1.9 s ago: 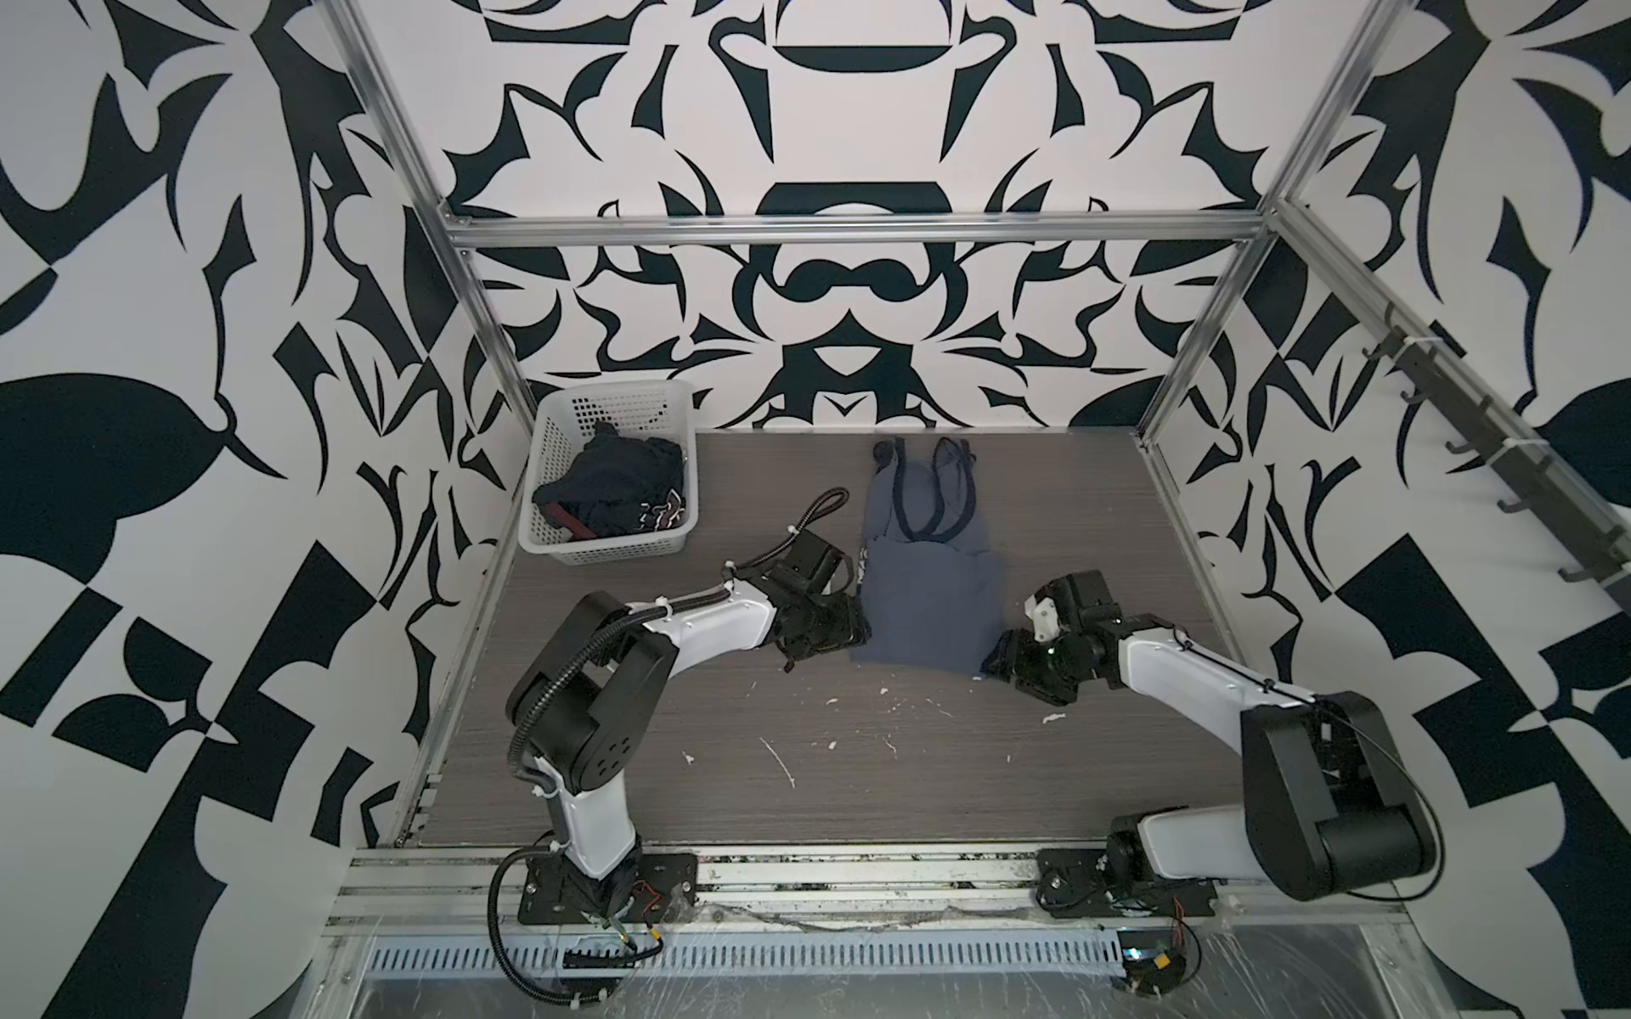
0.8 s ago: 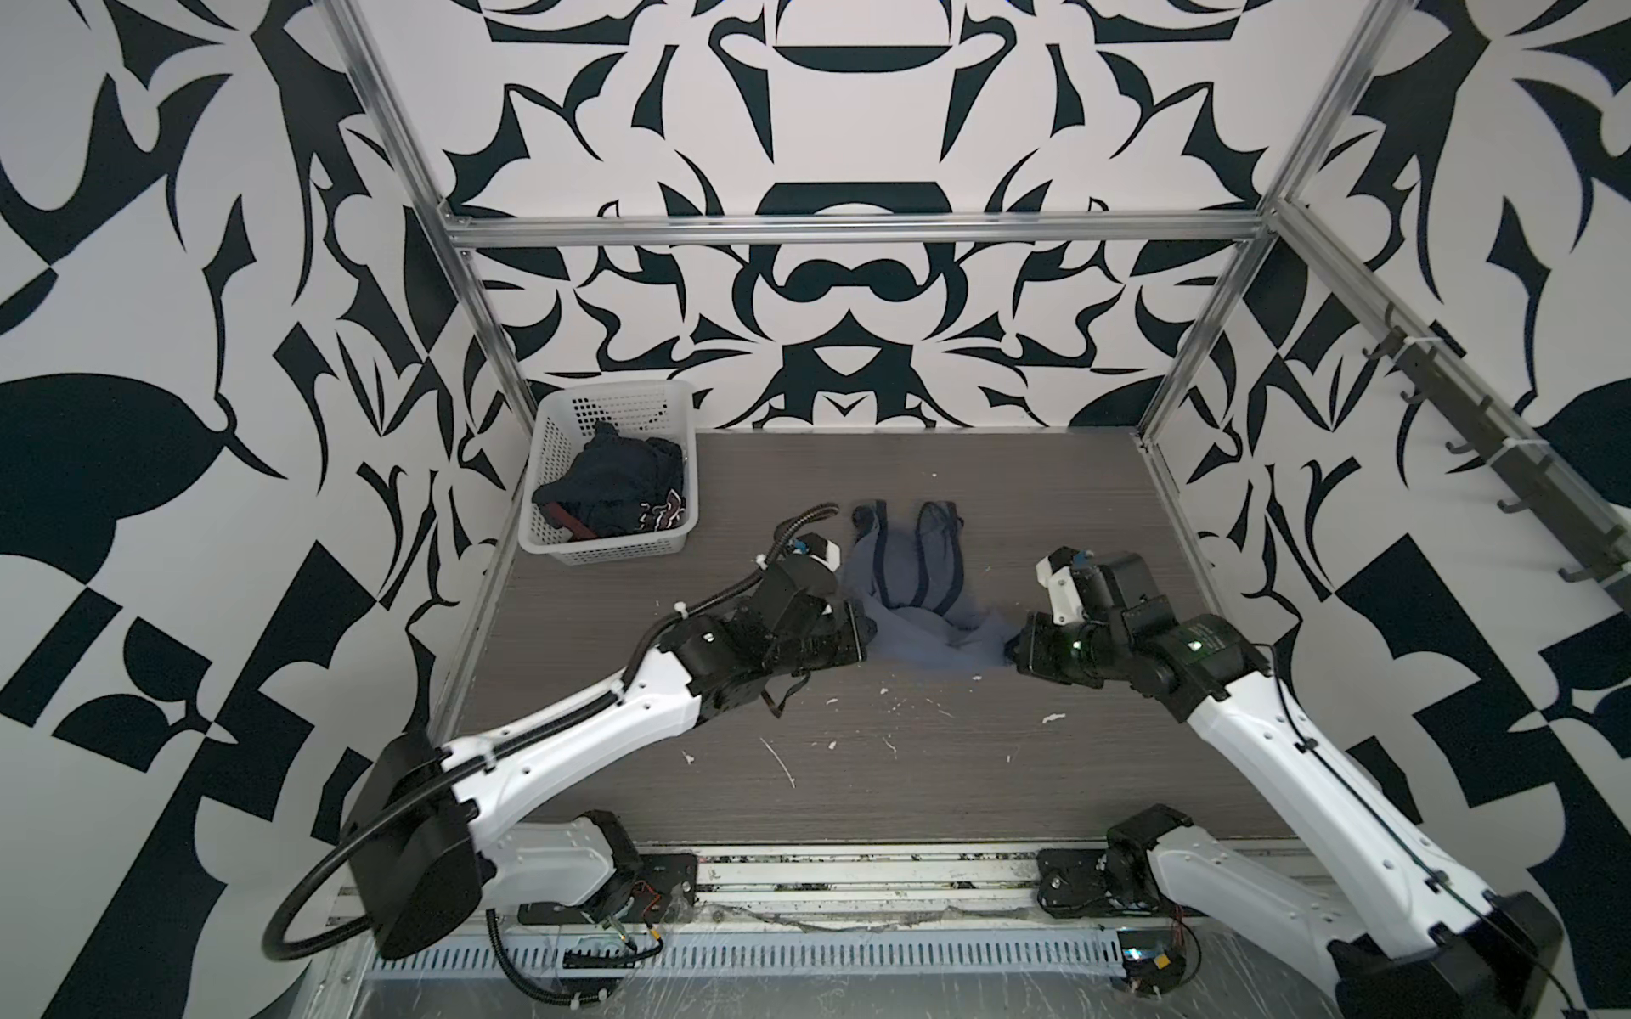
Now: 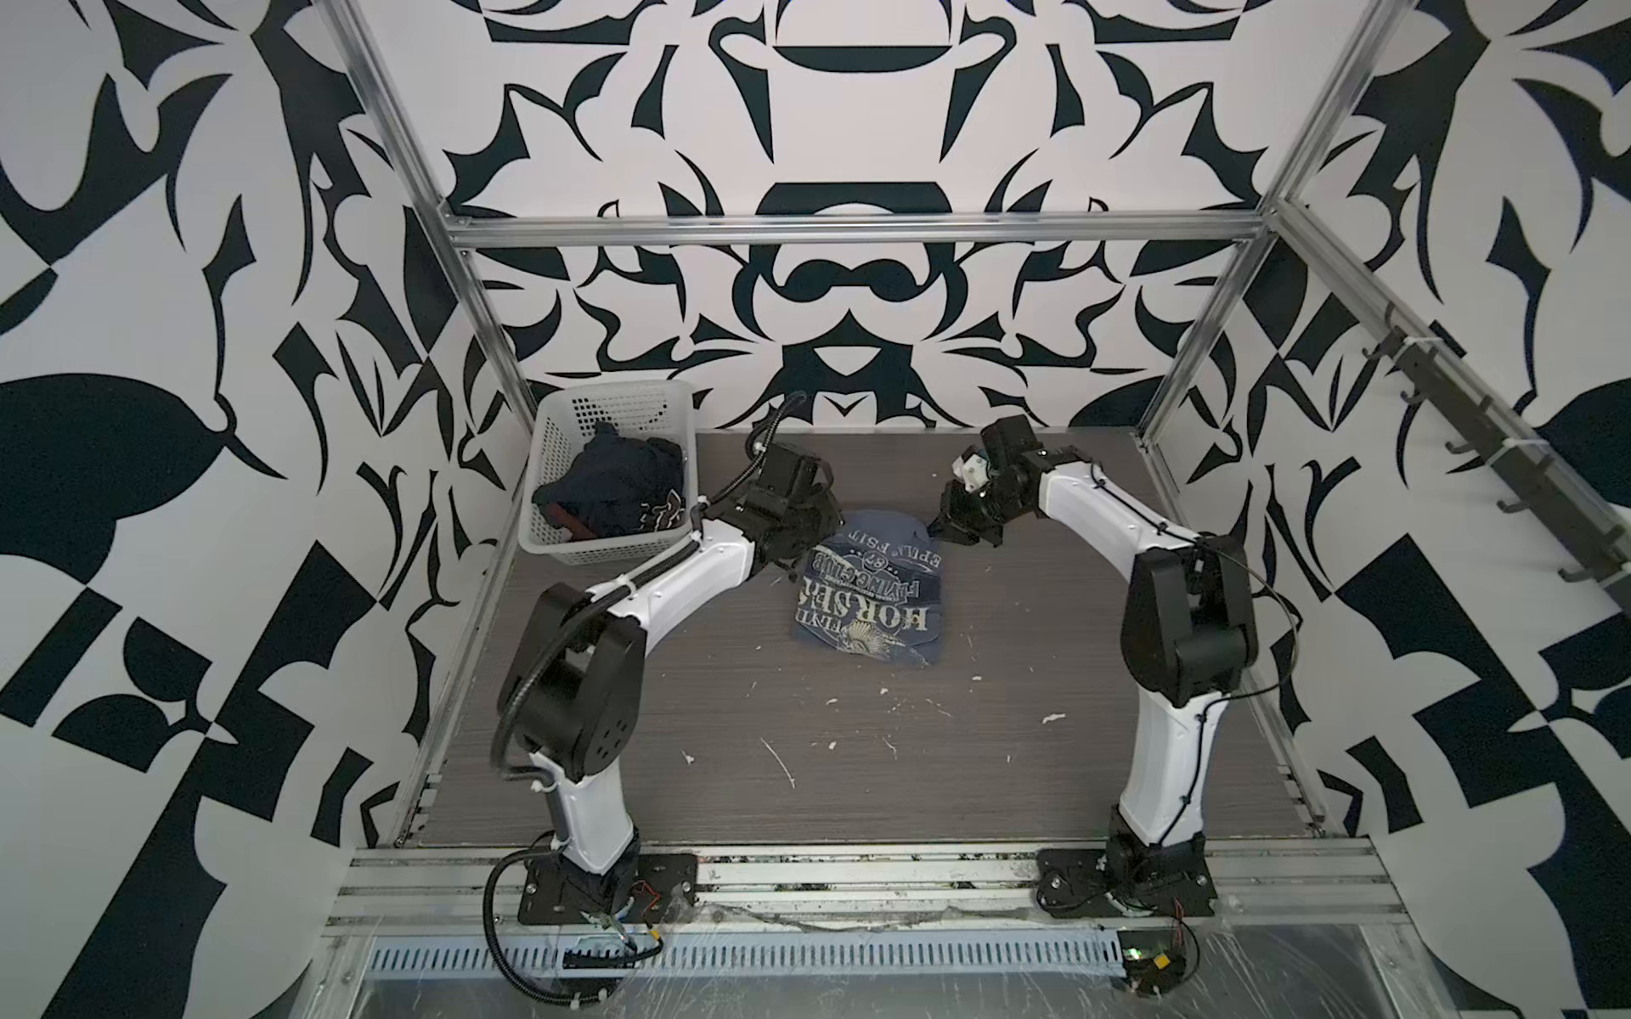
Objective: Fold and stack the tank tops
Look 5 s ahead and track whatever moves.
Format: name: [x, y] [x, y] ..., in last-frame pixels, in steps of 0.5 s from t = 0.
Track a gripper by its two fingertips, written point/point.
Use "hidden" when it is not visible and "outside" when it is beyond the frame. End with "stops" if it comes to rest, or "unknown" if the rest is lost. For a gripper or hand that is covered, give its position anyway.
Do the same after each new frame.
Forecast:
blue-gray printed tank top: [869, 588] [874, 555] [872, 558] [870, 558] [869, 558] [874, 555] [993, 509] [1039, 493] [1052, 492] stops
left gripper: [831, 525]/[836, 517] [826, 487]/[831, 479] [841, 494]/[846, 484] [835, 496]/[846, 478] [802, 544]/[808, 519] [754, 578]/[744, 538] [738, 586]/[728, 546] [722, 582]/[707, 541] [697, 528]/[680, 487] [660, 484]/[642, 459] [646, 475]/[637, 465]
right gripper: [933, 532]/[930, 525] [933, 497]/[930, 489] [900, 502]/[897, 492] [919, 502]/[916, 484] [880, 553]/[871, 528] [846, 599]/[836, 578] [979, 548]/[971, 528] [1051, 533]/[1046, 511] [1070, 514]/[1068, 487] [1017, 558]/[1015, 530] [998, 612]/[993, 586]

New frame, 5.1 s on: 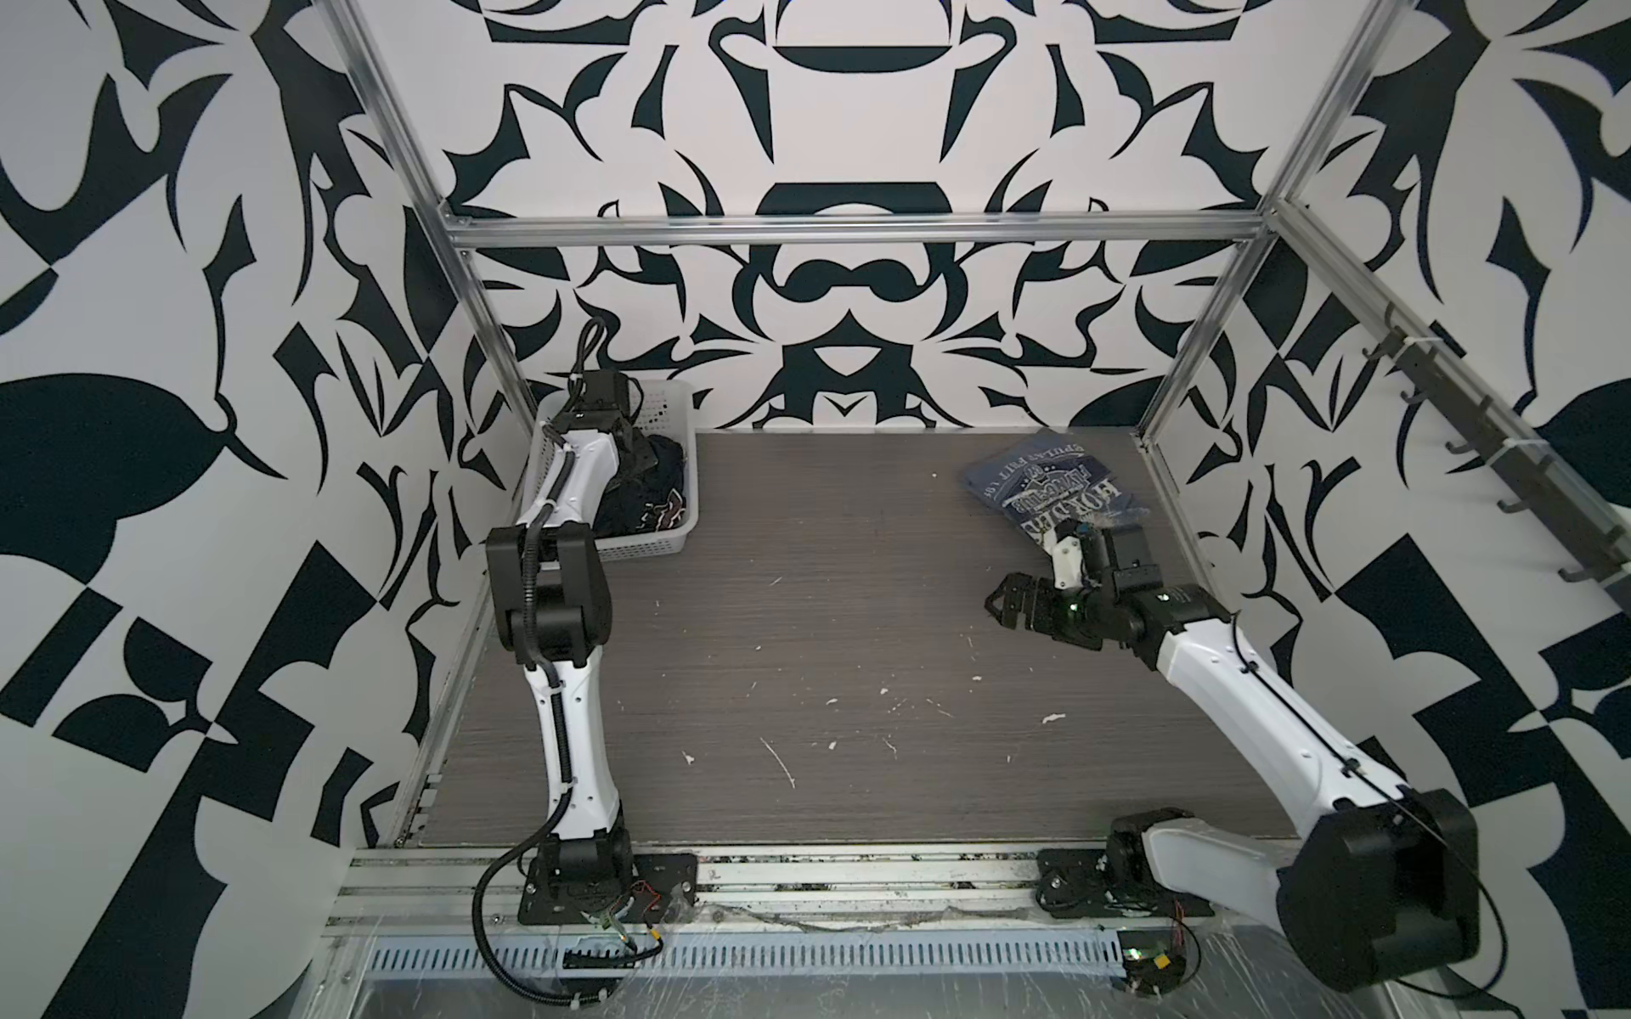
navy tank top with red trim: [612, 484] [716, 368] [801, 450] [821, 611] [819, 610] [842, 603] [864, 599] [864, 599] [866, 577] [895, 637] [899, 644]
left gripper: [645, 474]/[637, 466] [709, 332]/[705, 322] [784, 369]/[781, 359] [821, 527]/[821, 512] [805, 557]/[808, 531] [809, 571]/[820, 547] [820, 584]/[840, 573] [823, 581]/[834, 576] [809, 531]/[812, 521] [813, 572]/[815, 548] [849, 656]/[863, 626]
right gripper: [996, 619]/[991, 594] [996, 619]/[993, 594] [999, 618]/[995, 591] [971, 632]/[966, 604] [914, 660]/[910, 633] [937, 647]/[934, 624] [929, 658]/[927, 629] [899, 691]/[894, 677] [999, 624]/[996, 614] [1042, 598]/[1040, 587] [1043, 601]/[1040, 591]

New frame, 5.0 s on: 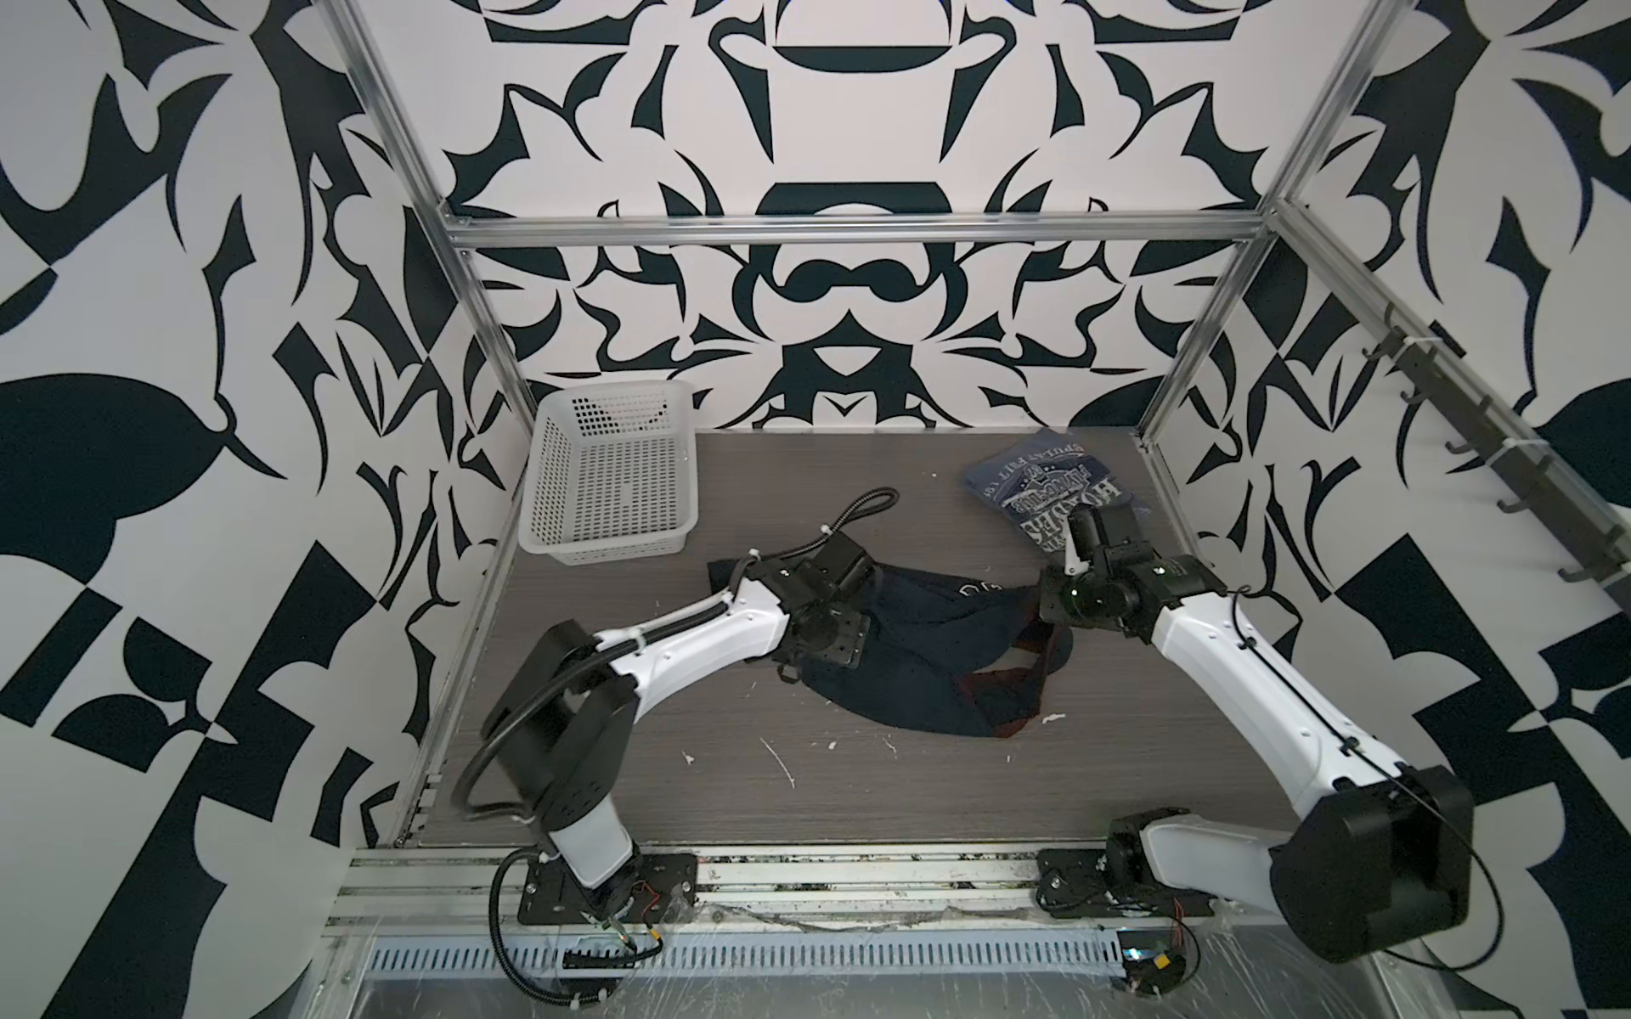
navy tank top with red trim: [900, 645] [906, 635] [917, 611] [872, 639] [872, 639] [872, 639] [866, 586] [884, 614] [882, 713] stops
left gripper: [851, 662]/[866, 632] [814, 632]/[822, 616] [721, 550]/[719, 540] [734, 578]/[739, 553] [737, 583]/[742, 558] [737, 579]/[742, 567] [670, 527]/[665, 517] [637, 522]/[632, 512] [729, 622]/[729, 611] stops
right gripper: [1042, 601]/[1040, 591] [1074, 588]/[1073, 578] [1116, 543]/[1116, 532] [1035, 581]/[1032, 558] [1032, 627]/[1027, 604] [1039, 639]/[1034, 628] [1124, 543]/[1126, 532] [1231, 553]/[1239, 540] [1065, 662]/[1065, 645] [1031, 639]/[1029, 613] [976, 656]/[973, 629]

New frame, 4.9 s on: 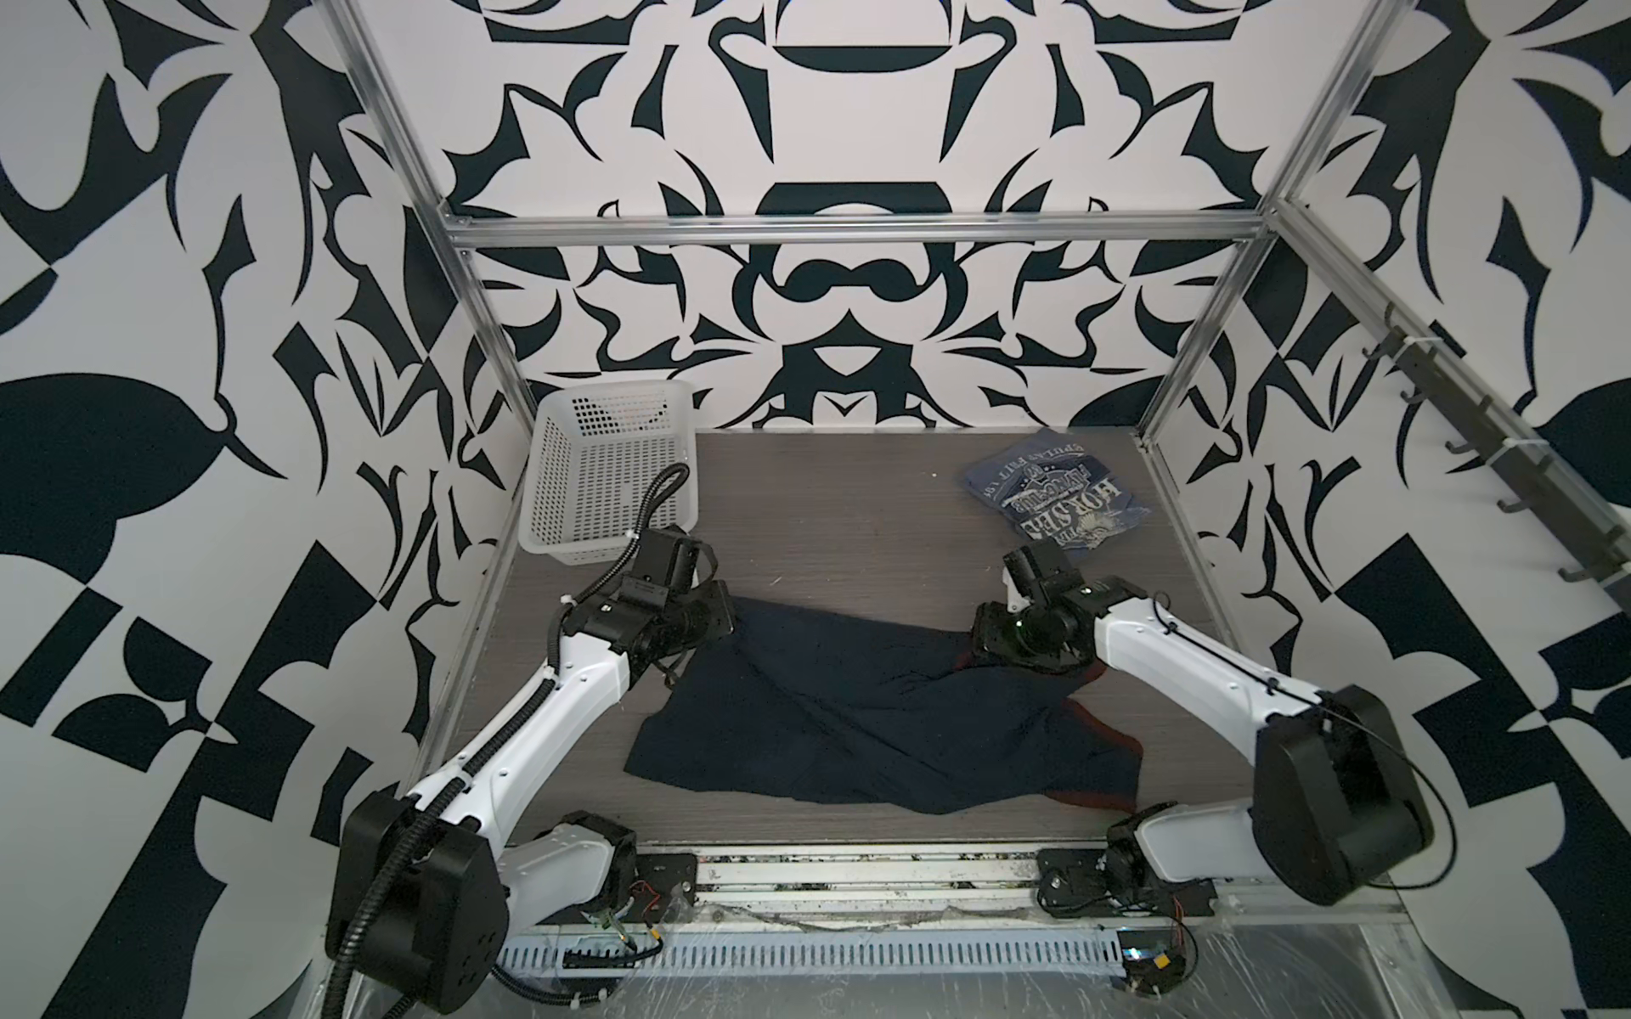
navy tank top with red trim: [882, 713] [882, 713] [882, 713] [882, 698] [882, 683] [882, 683] [882, 683] [882, 681] [884, 676] [897, 678] [905, 676]
left gripper: [726, 619]/[726, 609] [726, 619]/[726, 609] [726, 619]/[726, 609] [729, 606]/[729, 595] [747, 588]/[747, 578] [751, 584]/[751, 574] [750, 583]/[750, 573] [745, 583]/[745, 573] [746, 583]/[746, 573] [748, 583]/[750, 564] [779, 604]/[786, 574]
right gripper: [979, 657]/[976, 629] [970, 652]/[966, 628] [966, 647]/[961, 637] [984, 608]/[982, 596] [1002, 596]/[999, 581] [983, 622]/[979, 601] [971, 627]/[965, 614] [979, 610]/[976, 600] [1028, 594]/[1028, 584] [1061, 591]/[1061, 581] [1071, 591]/[1071, 581]

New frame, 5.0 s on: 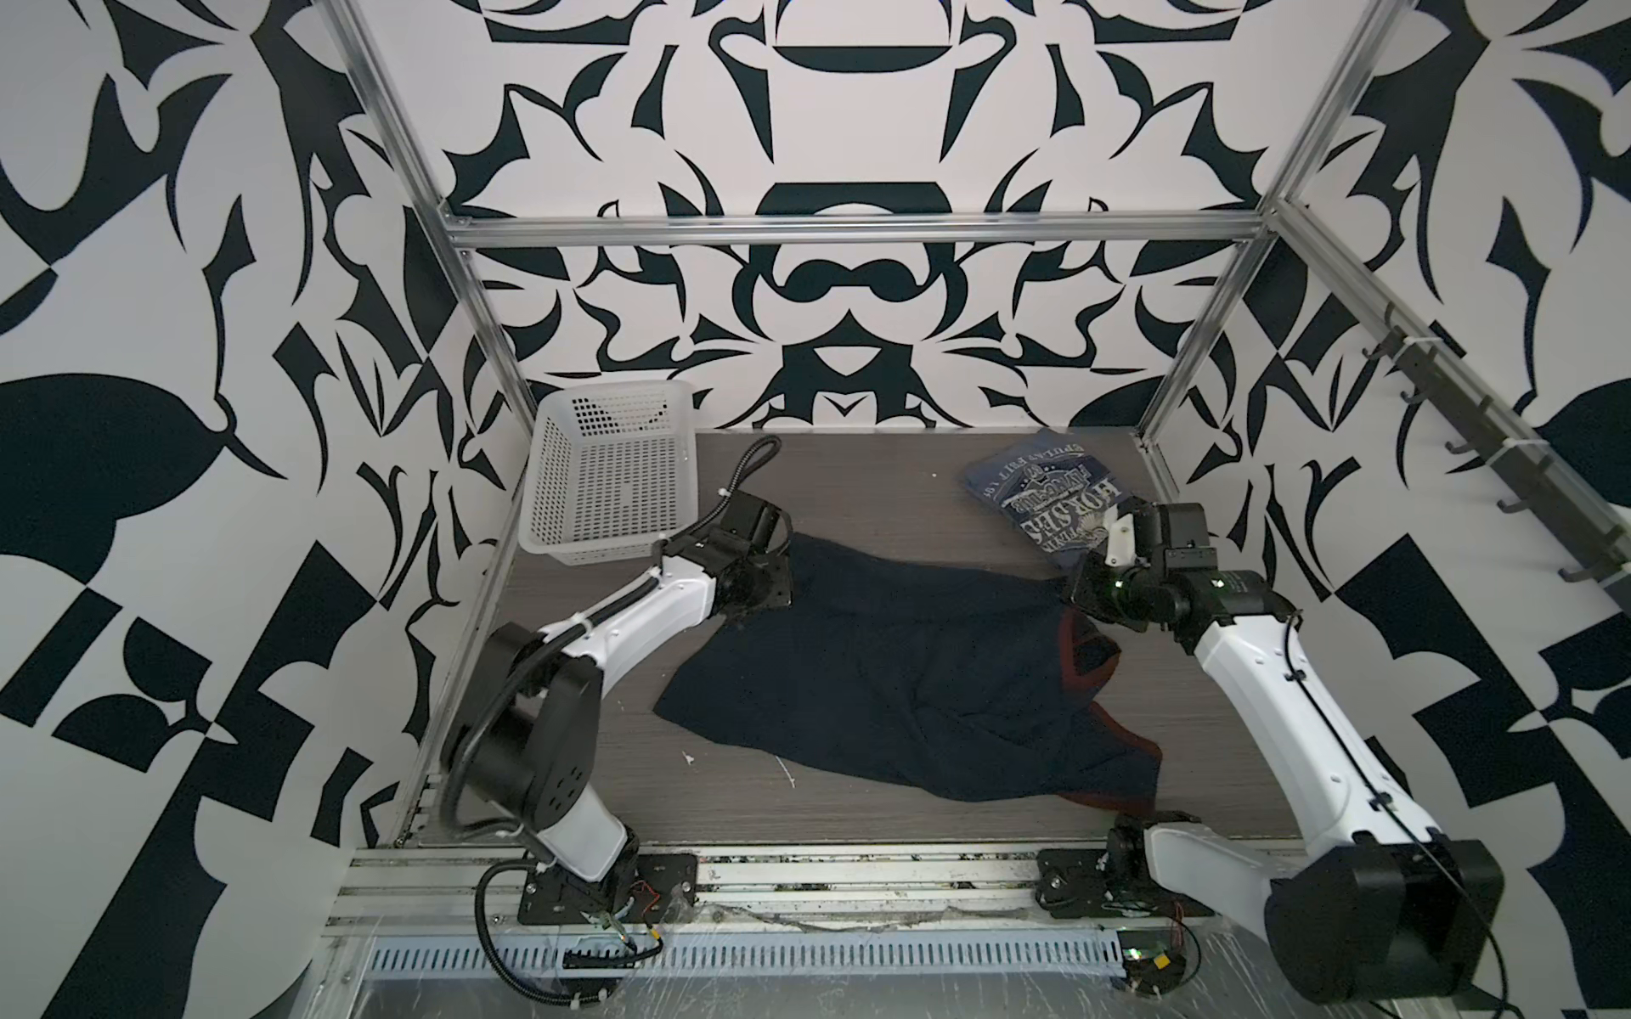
navy tank top with red trim: [905, 675] [905, 675] [905, 675] [905, 675] [905, 675] [905, 675] [915, 658] [912, 626] [892, 669] [877, 726] [874, 726]
left gripper: [782, 606]/[790, 576] [805, 601]/[821, 581] [805, 604]/[823, 586] [805, 605]/[823, 588] [808, 606]/[822, 594] [807, 593]/[816, 585] [752, 551]/[753, 542] [629, 531]/[623, 521] [651, 513]/[646, 503] [729, 520]/[733, 508] [748, 583]/[762, 569]
right gripper: [1070, 591]/[1070, 581] [1068, 599]/[1068, 588] [1068, 599]/[1068, 588] [1068, 599]/[1068, 588] [1068, 599]/[1068, 588] [1068, 599]/[1068, 588] [1105, 574]/[1106, 564] [1218, 546]/[1223, 535] [1171, 534]/[1175, 524] [1039, 544]/[1038, 529] [1027, 582]/[1023, 560]

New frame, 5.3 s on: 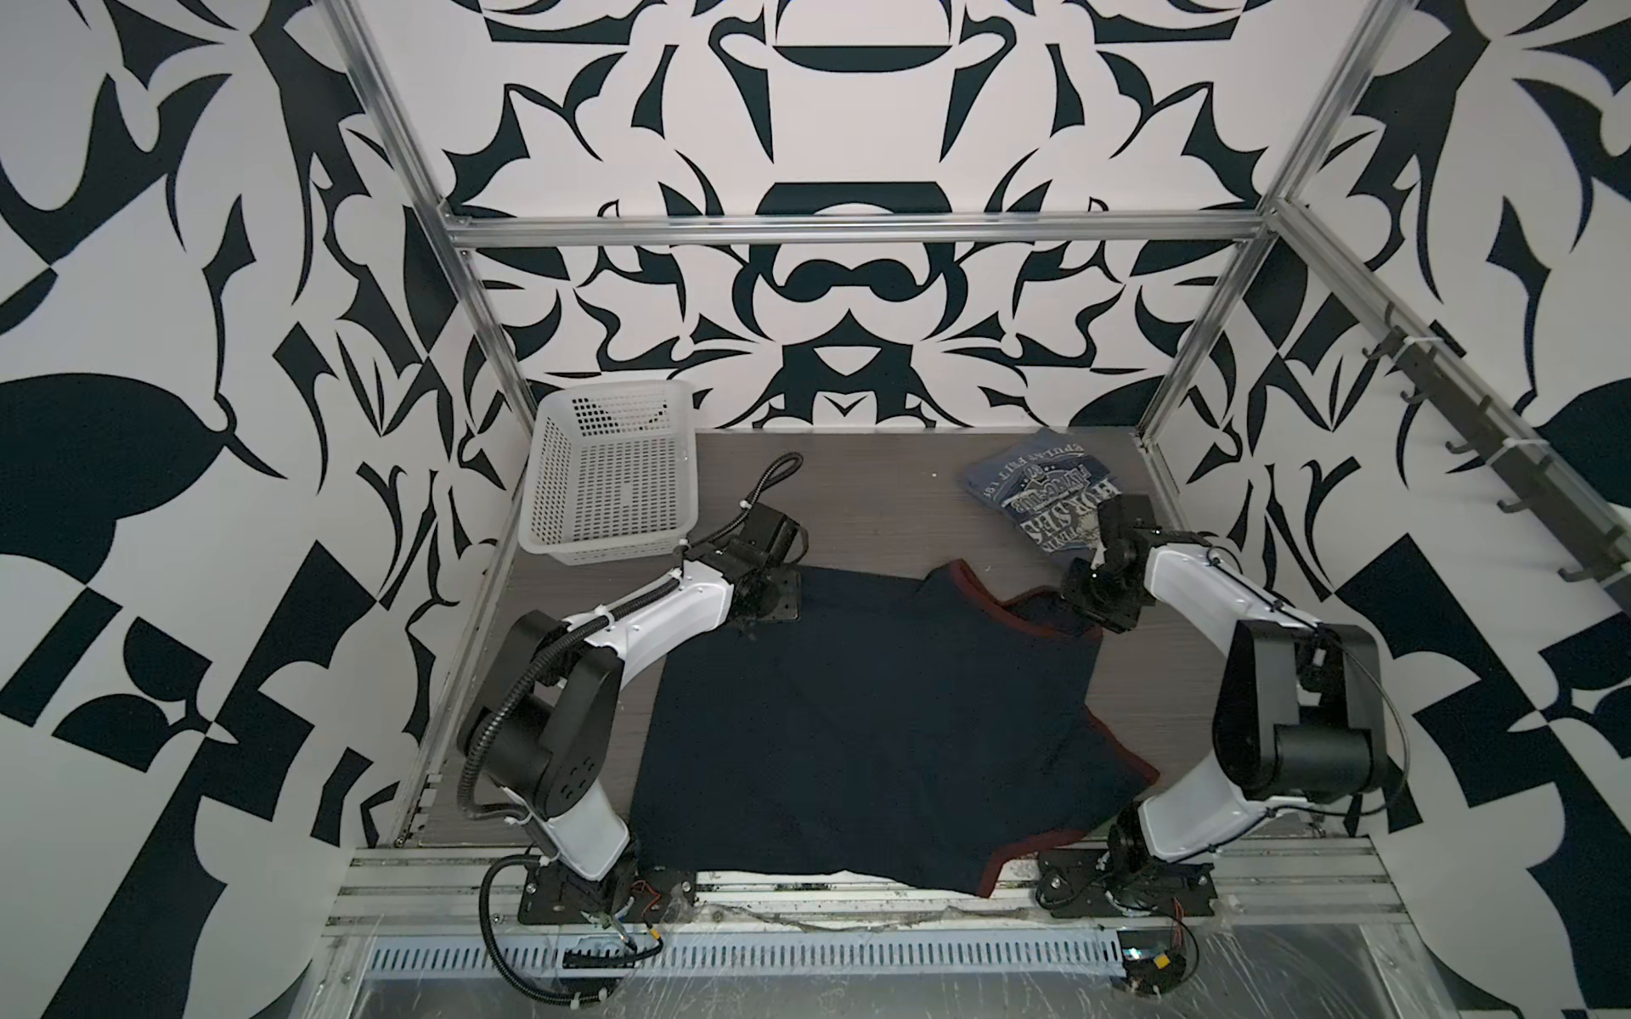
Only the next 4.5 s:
left gripper: [780, 622]/[798, 604] [757, 635]/[776, 620] [743, 641]/[761, 626] [740, 626]/[757, 611] [738, 603]/[753, 588] [737, 598]/[752, 583] [737, 607]/[753, 593] [737, 616]/[754, 604] [734, 623]/[752, 610] [752, 587]/[766, 571]
right gripper: [1070, 606]/[1063, 586] [1076, 610]/[1070, 596] [1079, 596]/[1073, 586] [1051, 585]/[1043, 571] [1006, 584]/[999, 563] [971, 580]/[964, 559] [956, 573]/[950, 557] [940, 566]/[935, 555] [960, 534]/[955, 524] [961, 525]/[958, 507]

